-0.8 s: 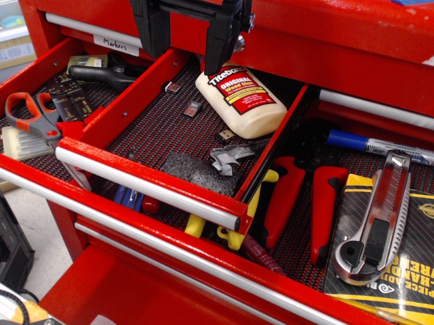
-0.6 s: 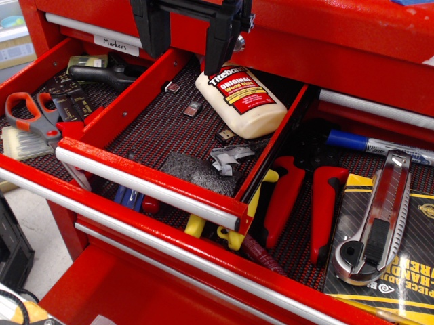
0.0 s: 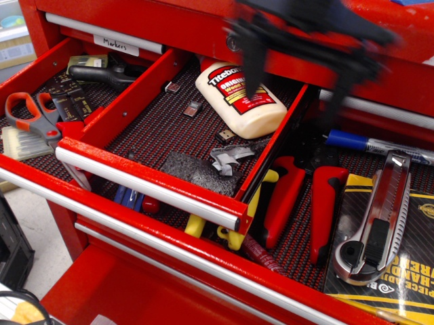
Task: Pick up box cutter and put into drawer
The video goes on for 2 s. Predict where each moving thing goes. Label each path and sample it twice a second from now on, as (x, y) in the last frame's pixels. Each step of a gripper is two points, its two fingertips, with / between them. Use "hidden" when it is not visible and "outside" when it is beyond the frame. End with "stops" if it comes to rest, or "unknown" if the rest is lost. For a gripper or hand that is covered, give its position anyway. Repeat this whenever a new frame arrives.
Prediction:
silver box cutter: (377, 221) (377, 221) (377, 221) (377, 224) (357, 183)
black robot gripper: (250, 97)/(325, 125) (345, 202)/(416, 226) (349, 231)/(414, 251) (347, 238)/(406, 255) (332, 197)/(387, 215)

